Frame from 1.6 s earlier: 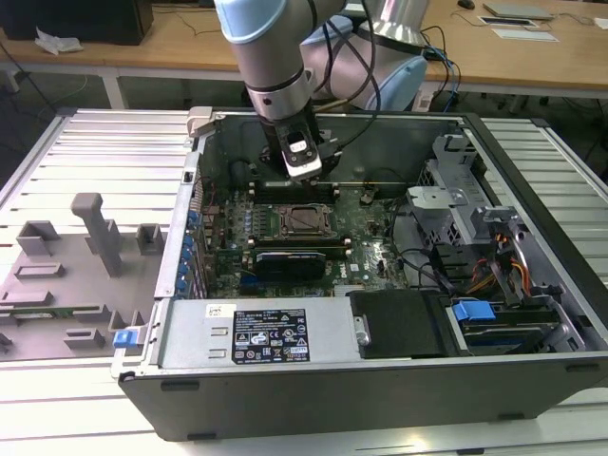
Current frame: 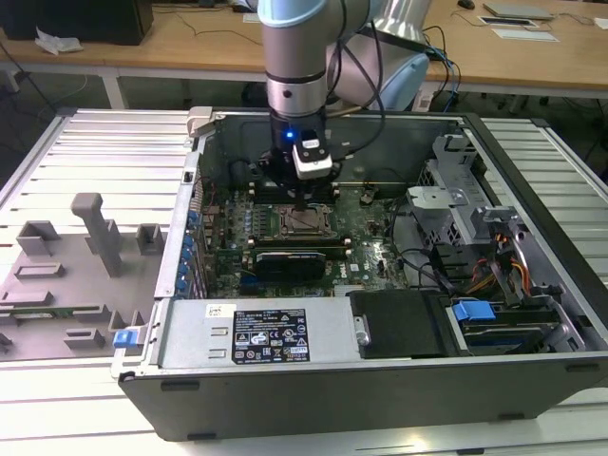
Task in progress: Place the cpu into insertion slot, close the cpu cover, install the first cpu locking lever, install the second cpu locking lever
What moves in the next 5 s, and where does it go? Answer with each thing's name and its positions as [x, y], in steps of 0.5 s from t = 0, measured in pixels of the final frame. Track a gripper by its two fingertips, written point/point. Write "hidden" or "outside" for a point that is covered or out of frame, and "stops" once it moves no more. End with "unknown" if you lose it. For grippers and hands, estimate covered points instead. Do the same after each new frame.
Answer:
gripper: [301, 208]/[300, 208] [307, 209]/[307, 209] [308, 214]/[307, 214] [308, 217]/[308, 217] [309, 210]/[308, 210] [309, 206]/[309, 206] [309, 206]/[309, 206] [309, 206]/[309, 206] [309, 207]/[309, 207] [310, 214]/[310, 214] [311, 218]/[310, 218]

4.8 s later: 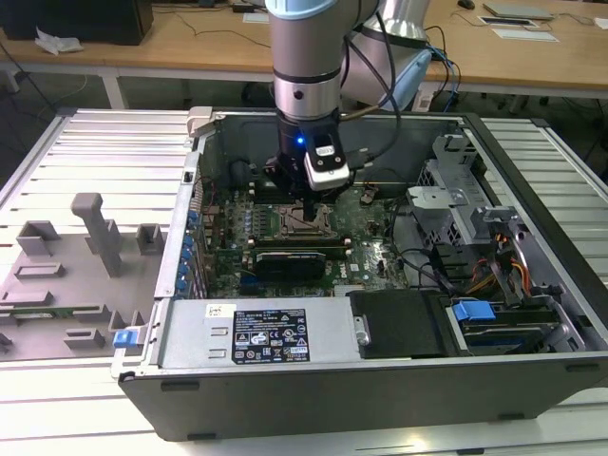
metal cpu locking lever: [319, 224] [318, 225] [317, 225] [315, 226] [312, 227] [311, 228] stops
gripper: [311, 217]/[310, 217] [311, 219]/[311, 219] [308, 225]/[308, 225] [307, 225]/[307, 225] [299, 225]/[298, 225] [299, 225]/[298, 225] [298, 224]/[298, 224] [298, 221]/[297, 221] [297, 224]/[296, 224] [296, 226]/[295, 226] [291, 229]/[291, 229]

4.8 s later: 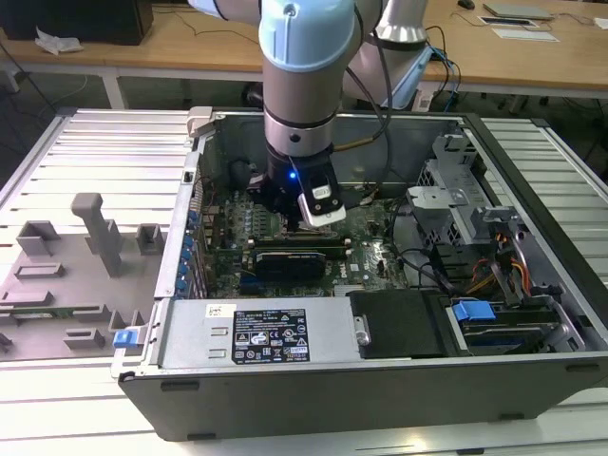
gripper: [294, 227]/[294, 227] [289, 231]/[289, 231] [285, 234]/[284, 234] [282, 234]/[282, 234] [279, 235]/[279, 235] [277, 236]/[277, 236] [277, 237]/[276, 237] [277, 232]/[277, 232] [279, 226]/[279, 225] [293, 225]/[293, 225] [306, 225]/[305, 225]

